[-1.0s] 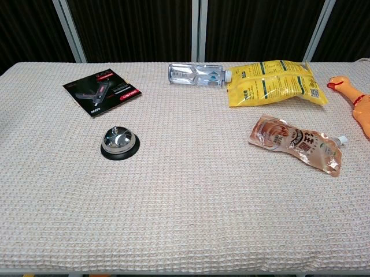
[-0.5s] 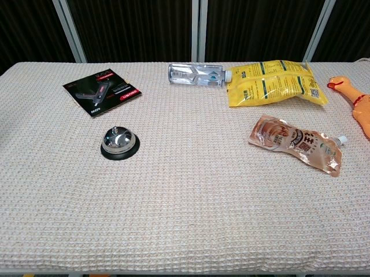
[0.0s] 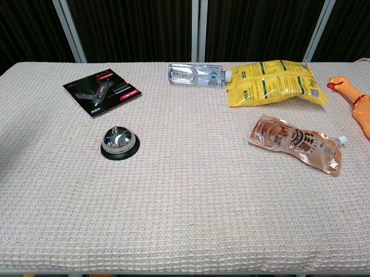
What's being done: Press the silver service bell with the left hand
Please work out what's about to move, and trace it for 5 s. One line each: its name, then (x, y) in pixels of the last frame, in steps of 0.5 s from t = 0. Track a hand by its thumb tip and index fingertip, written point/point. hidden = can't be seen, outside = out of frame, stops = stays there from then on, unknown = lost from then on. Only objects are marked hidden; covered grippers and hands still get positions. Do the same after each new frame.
left robot hand: outside (40, 142)/(51, 83) (86, 163)/(98, 107) (107, 177)/(116, 125) (119, 178)/(127, 125) (123, 185)/(132, 132) (124, 176)/(131, 122) (122, 167)/(128, 112) (123, 186)/(130, 134) (119, 166)/(125, 112) (112, 134)/(114, 78)

